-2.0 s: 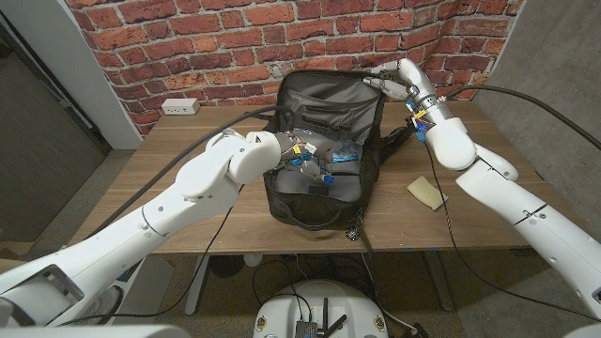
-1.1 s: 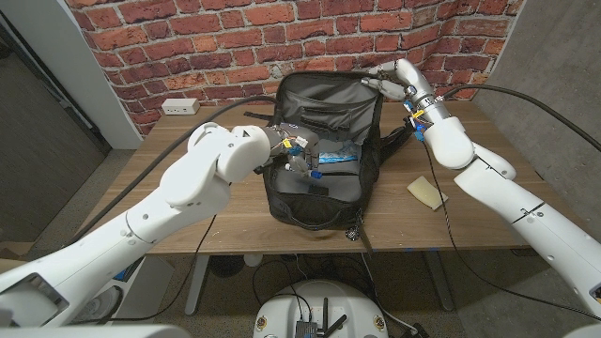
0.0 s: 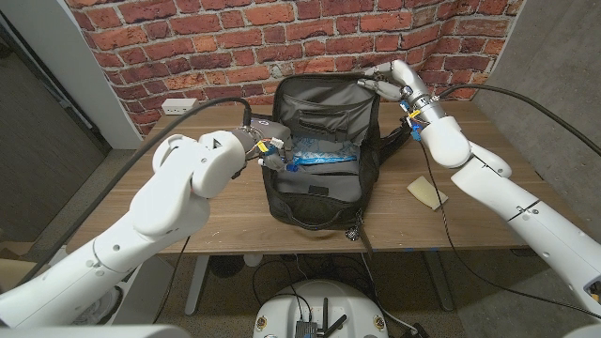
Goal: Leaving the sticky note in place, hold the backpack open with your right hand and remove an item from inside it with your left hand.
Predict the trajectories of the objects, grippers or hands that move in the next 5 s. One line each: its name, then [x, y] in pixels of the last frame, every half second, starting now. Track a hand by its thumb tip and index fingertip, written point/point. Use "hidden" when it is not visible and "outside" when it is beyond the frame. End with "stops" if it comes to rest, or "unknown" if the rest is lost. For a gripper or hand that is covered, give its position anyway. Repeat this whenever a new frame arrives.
blue-capped marker: [278, 165] [266, 161] [256, 160] [249, 155] [243, 149] [239, 144] [238, 138] [239, 132] [238, 128] [235, 124] [234, 122]
left robot hand: [283, 168]/[289, 161] [270, 165]/[278, 158] [261, 162]/[269, 154] [254, 158]/[261, 149] [248, 151]/[254, 144] [243, 146]/[249, 138] [242, 140]/[245, 132] [241, 133]/[243, 126] [237, 129]/[240, 120] [233, 125]/[236, 117] [232, 122]/[236, 116]
right robot hand: [358, 82]/[362, 73] [357, 83]/[362, 73] [359, 82]/[363, 73] [360, 82]/[364, 73] [360, 82]/[365, 73] [361, 83]/[366, 74] [361, 86]/[367, 77] [361, 90]/[367, 82] [357, 96]/[363, 87] [355, 102]/[361, 94] [353, 112]/[358, 103]

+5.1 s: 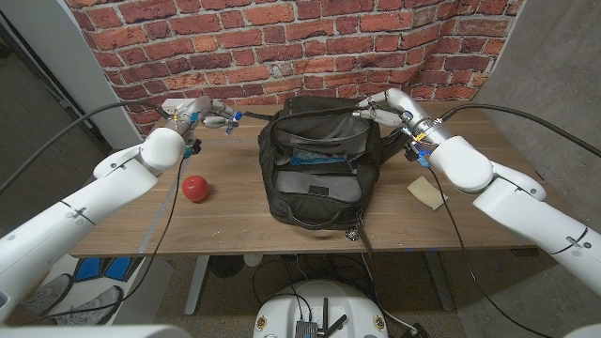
blue-capped marker: [234, 122] [236, 121] [238, 120] [240, 120] [242, 121] [242, 123] [242, 126] [242, 131] [240, 134] [239, 138] [237, 142]
left robot hand: [232, 122]/[236, 115] [233, 121]/[238, 115] [235, 120]/[239, 113] [236, 120]/[241, 113] [238, 121]/[242, 114] [238, 123]/[242, 116] [238, 126]/[243, 119] [239, 130]/[244, 124] [239, 133]/[243, 127] [238, 137]/[242, 130] [237, 140]/[242, 134]
right robot hand: [352, 114]/[358, 105] [352, 123]/[357, 115] [352, 133]/[357, 124] [351, 145]/[356, 136] [349, 158]/[353, 149] [348, 169]/[351, 160] [350, 178]/[351, 167] [354, 187]/[353, 170] [358, 191]/[355, 165] [361, 184]/[360, 156] [365, 169]/[367, 145]

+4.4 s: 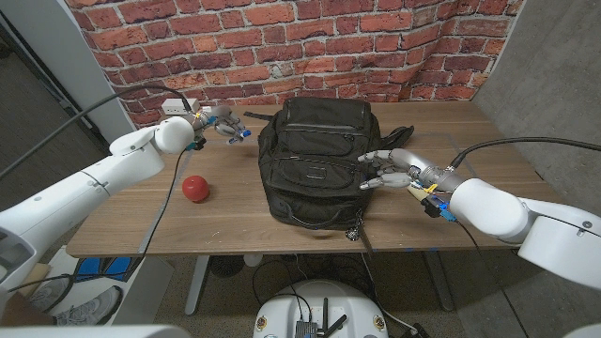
blue-capped marker: [239, 137] [238, 141] [236, 145] [236, 148] [236, 151] [236, 156] [236, 160] stops
left robot hand: [239, 136]/[242, 130] [237, 139]/[242, 133] [236, 143]/[241, 137] [236, 146]/[242, 141] [237, 150]/[242, 145] [238, 154]/[244, 149] [238, 160]/[244, 153] [238, 163]/[245, 155] stops
right robot hand: [361, 187]/[359, 159] [364, 172]/[365, 147] [368, 157]/[372, 136] [372, 148]/[377, 129] [376, 140]/[381, 122] [379, 135]/[385, 117] [383, 132]/[387, 116] [386, 129]/[390, 114] [390, 125]/[395, 112] [395, 122]/[399, 110] [397, 121]/[401, 110]

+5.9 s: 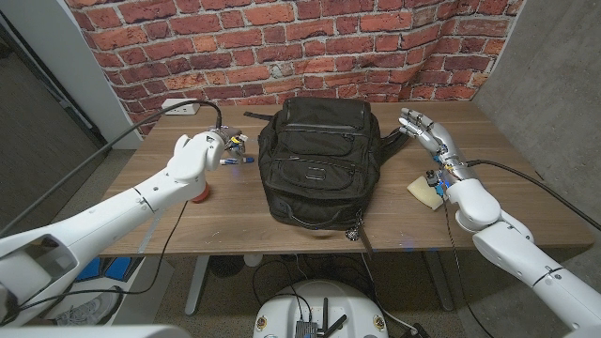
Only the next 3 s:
left robot hand: [239, 161]/[245, 151] [243, 155]/[245, 144] [248, 148]/[246, 137] [253, 141]/[247, 130] [255, 132]/[247, 123] [253, 125]/[244, 115] [248, 116]/[241, 111]

